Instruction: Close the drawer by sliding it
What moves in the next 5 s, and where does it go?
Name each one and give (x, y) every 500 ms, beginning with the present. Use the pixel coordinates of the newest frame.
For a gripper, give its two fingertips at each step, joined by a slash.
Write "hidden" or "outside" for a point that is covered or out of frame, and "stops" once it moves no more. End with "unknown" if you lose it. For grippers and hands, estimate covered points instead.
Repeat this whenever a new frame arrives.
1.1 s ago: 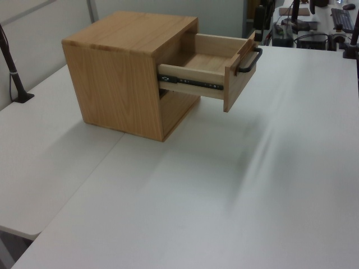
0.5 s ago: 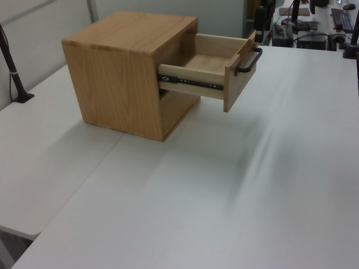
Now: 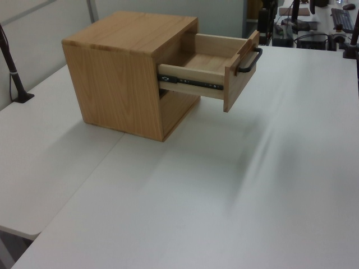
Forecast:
wooden drawer with black handle: (211, 68) (211, 68) (211, 68) (207, 67) (193, 66) (172, 63) (156, 61) (151, 60) stops
gripper: (270, 33)/(264, 44) (276, 37)/(276, 47) (277, 59)/(276, 61) (264, 68)/(264, 68) (241, 64)/(240, 64) (215, 61)/(215, 61) (195, 58)/(195, 58) (192, 57)/(192, 57) (232, 43)/(223, 46) (275, 30)/(259, 39) (271, 37)/(263, 49)

